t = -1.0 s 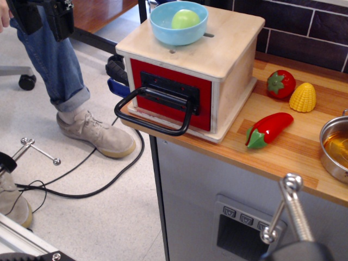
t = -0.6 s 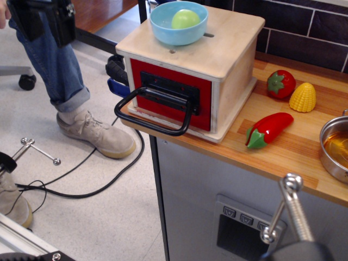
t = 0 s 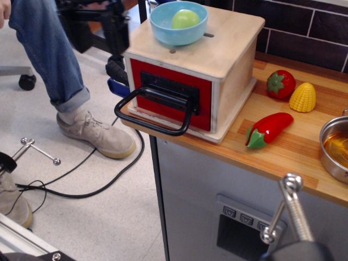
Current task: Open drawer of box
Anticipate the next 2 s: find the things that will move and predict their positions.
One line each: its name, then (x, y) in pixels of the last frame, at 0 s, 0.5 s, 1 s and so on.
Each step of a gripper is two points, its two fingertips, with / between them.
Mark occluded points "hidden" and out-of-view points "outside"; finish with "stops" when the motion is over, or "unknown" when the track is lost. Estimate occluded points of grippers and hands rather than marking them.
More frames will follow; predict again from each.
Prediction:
red-fronted wooden drawer with black handle: (169, 95) (169, 95) (169, 95) (166, 101) (157, 113)
black robot gripper: (82, 52)/(119, 56) (118, 84)/(155, 91) (138, 118)/(176, 129) (130, 127)/(169, 139) (111, 147)/(152, 160)

